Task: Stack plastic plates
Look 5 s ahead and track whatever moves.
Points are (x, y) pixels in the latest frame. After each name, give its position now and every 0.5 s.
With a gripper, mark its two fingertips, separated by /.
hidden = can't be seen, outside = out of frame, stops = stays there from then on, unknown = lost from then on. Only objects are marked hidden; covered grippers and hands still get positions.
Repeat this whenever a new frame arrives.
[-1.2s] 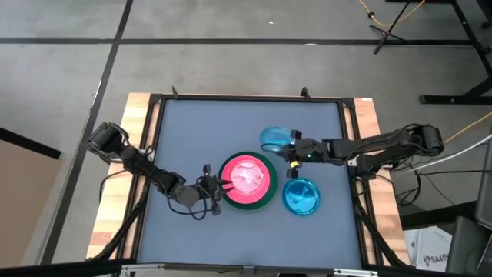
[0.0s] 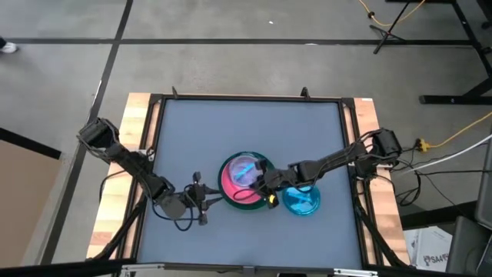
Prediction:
translucent blue plate: (301, 196) (301, 196) (301, 196) (301, 196) (301, 196) (301, 196) (299, 198) (297, 200) (291, 201) (284, 201) (265, 187)
robot's right gripper: (250, 186)/(250, 186) (251, 189)/(251, 189) (251, 189)/(250, 184) (275, 195)/(272, 187) (302, 184)/(303, 178) (308, 182)/(310, 177) (305, 183)/(307, 179) (303, 182)/(303, 182) (295, 179)/(295, 179) (287, 184)/(287, 184) (270, 167)/(270, 167)

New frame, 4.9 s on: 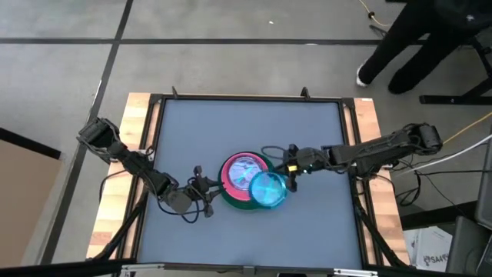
translucent blue plate: (268, 189) (253, 178) (245, 175) stops
robot's left gripper: (225, 184)/(226, 188) (225, 184)/(226, 188) (225, 184)/(226, 188) (225, 185)/(226, 189) (226, 180)/(228, 184) (222, 162)/(223, 166) (210, 149)/(210, 153) (201, 151)/(201, 151) (195, 149)/(195, 149) stops
robot's right gripper: (274, 171)/(274, 171) (258, 156)/(258, 156) (251, 158)/(251, 158) (252, 161)/(253, 158) (264, 158)/(265, 151) (281, 153)/(282, 146) (298, 151)/(298, 149) (306, 151)/(306, 151) stops

